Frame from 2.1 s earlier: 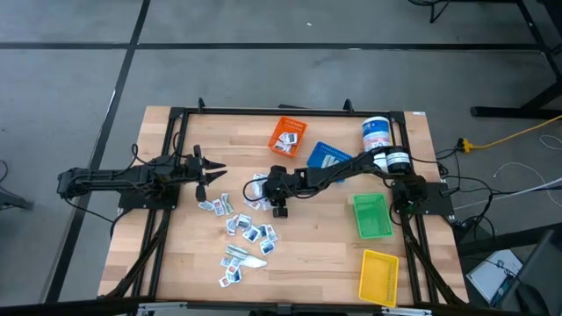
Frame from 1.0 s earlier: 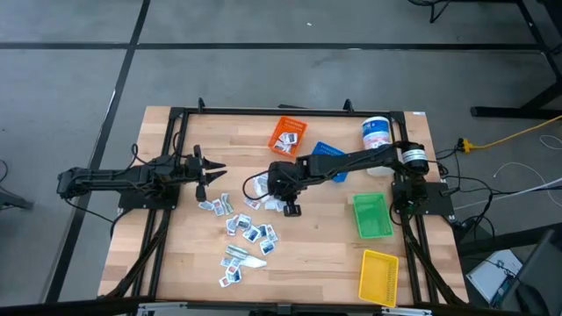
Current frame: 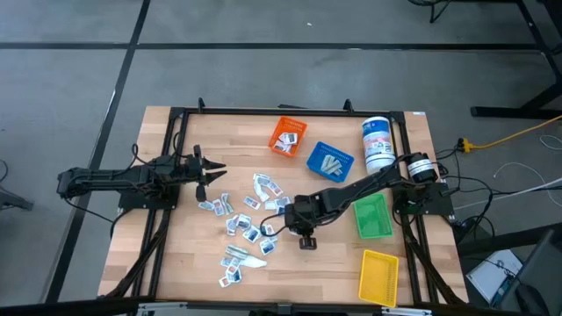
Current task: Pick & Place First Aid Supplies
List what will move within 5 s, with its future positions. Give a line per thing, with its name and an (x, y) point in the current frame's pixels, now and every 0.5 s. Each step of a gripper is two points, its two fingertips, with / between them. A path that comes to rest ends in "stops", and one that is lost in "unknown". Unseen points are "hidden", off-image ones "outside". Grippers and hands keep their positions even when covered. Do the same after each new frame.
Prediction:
small white bandage packet: hidden (301, 228) hidden hidden hidden (371, 229) (367, 229) stops
robot's right gripper: (295, 232)/(295, 230) (301, 229)/(301, 229) (336, 216)/(337, 215) (367, 212)/(367, 211) (376, 223)/(380, 221) (360, 229)/(369, 225) (318, 213)/(324, 209) (287, 213)/(291, 207) (277, 203)/(279, 196) (264, 195)/(267, 189) (261, 205)/(264, 197)

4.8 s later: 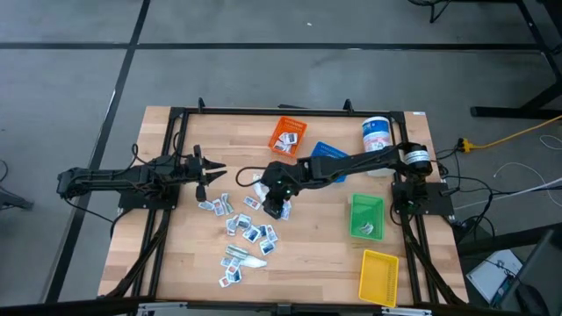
robot's right gripper: (263, 203)/(266, 196) (258, 201)/(261, 193) (257, 200)/(260, 192) (257, 197)/(259, 190) (264, 199)/(266, 191) (290, 209)/(292, 201) (290, 229)/(292, 220) (282, 227)/(282, 218) (281, 219)/(280, 210) (278, 220)/(277, 211) (279, 217)/(279, 216)

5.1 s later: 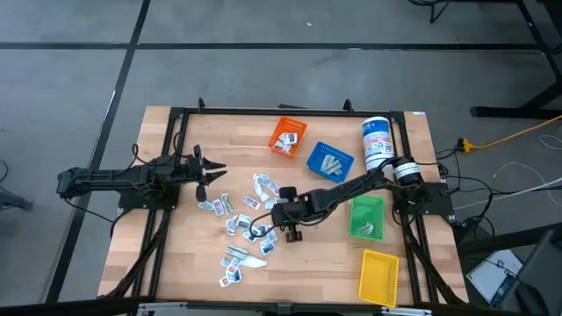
robot's right gripper: (279, 217)/(279, 216) (287, 211)/(287, 211) (305, 191)/(305, 190) (319, 180)/(319, 180) (334, 190)/(334, 190) (356, 210)/(357, 210) (355, 214)/(356, 213) (354, 214)/(355, 213) (355, 215)/(355, 214) (353, 215)/(354, 214) (343, 218)/(349, 208)

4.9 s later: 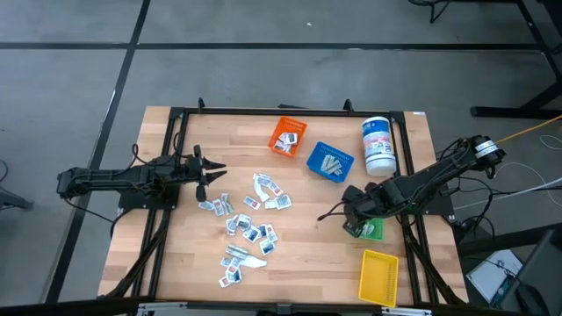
square alcohol wipe packet: (283, 202) (283, 202) (283, 202) (283, 202) (283, 202) (283, 202) (283, 202) (281, 200) (281, 201) (283, 208) (284, 221)
long white bandage strip: (276, 204) (276, 204) (276, 204) (276, 204) (276, 204) (276, 204) (276, 204) (274, 202) (274, 202) (275, 210) (277, 222)
robot's right gripper: (348, 219)/(354, 209) (316, 211)/(319, 198) (299, 202)/(301, 189) (293, 205)/(295, 192) (291, 211)/(290, 197) (287, 208)/(286, 195) (289, 207)/(286, 198) (286, 207)/(284, 200) (286, 205)/(286, 205) (292, 223)/(292, 223) (293, 235)/(292, 234)

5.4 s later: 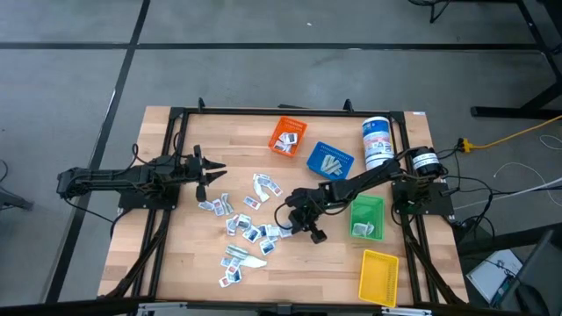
long white bandage strip: (278, 231) (278, 231) (278, 232) (279, 236) (279, 239) (279, 241) stops
robot's right gripper: (292, 235)/(291, 234) (291, 235)/(291, 234) (286, 234)/(286, 234) (282, 236)/(281, 236) (281, 229)/(280, 229) (284, 227)/(283, 225) (292, 233)/(287, 224) (291, 230)/(288, 222) (285, 233)/(282, 225) (286, 235)/(282, 228) (286, 228)/(286, 228)

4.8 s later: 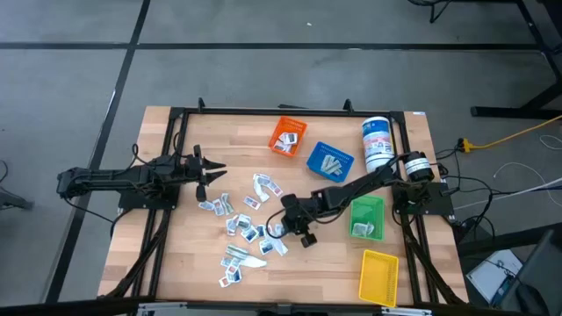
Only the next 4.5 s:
square alcohol wipe packet: (282, 230) (284, 227) (281, 205) (279, 175) (282, 139) (286, 130) (285, 137) stops
robot's right gripper: (286, 230)/(285, 226) (288, 227)/(287, 225) (285, 216)/(284, 215) (278, 170)/(278, 169) (289, 135)/(289, 134) (290, 132)/(291, 130) (287, 141)/(290, 135) (278, 170)/(279, 162) (282, 213)/(280, 205) (291, 229)/(287, 221)

